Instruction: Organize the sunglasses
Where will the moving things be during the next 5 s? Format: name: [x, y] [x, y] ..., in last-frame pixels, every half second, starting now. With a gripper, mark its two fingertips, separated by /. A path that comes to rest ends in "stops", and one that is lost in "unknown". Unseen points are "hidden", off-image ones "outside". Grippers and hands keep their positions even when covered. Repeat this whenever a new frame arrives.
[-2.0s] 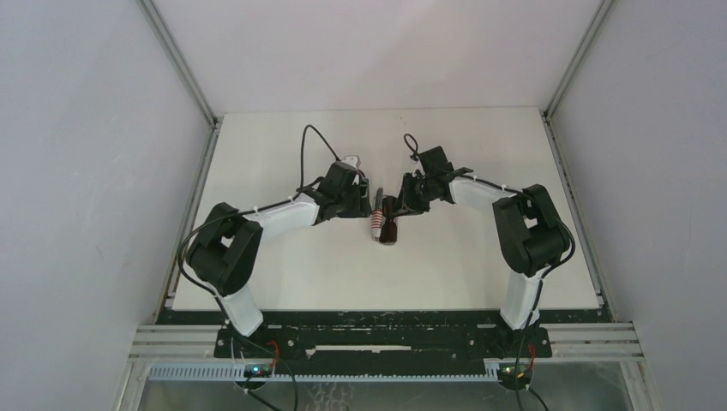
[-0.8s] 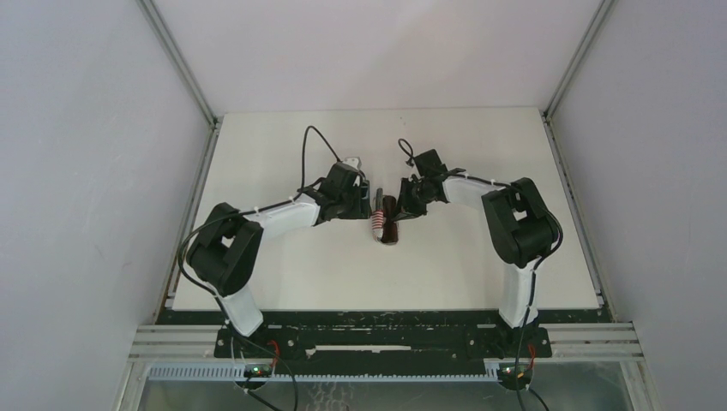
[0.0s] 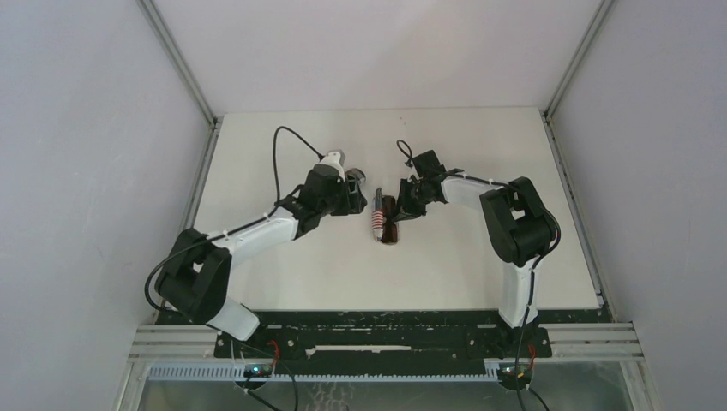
left gripper: [365, 210]/[367, 202] [376, 212]/[378, 204] [379, 216]/[381, 208] [381, 215]/[382, 208] [384, 215]/[385, 208] [385, 212]/[385, 206] [388, 210]/[388, 202] [395, 220]/[395, 212] [386, 223]/[387, 213] [363, 232]/[366, 216] [316, 249]/[318, 224]
right gripper: [393, 221]/[394, 217] [393, 221]/[394, 217] [393, 219]/[394, 215] [396, 220]/[397, 216] [401, 222]/[401, 219] [401, 223]/[401, 219] [401, 223]/[401, 219] [401, 223]/[401, 219] [413, 219]/[407, 215] [424, 219]/[413, 212] [430, 245]/[420, 222]

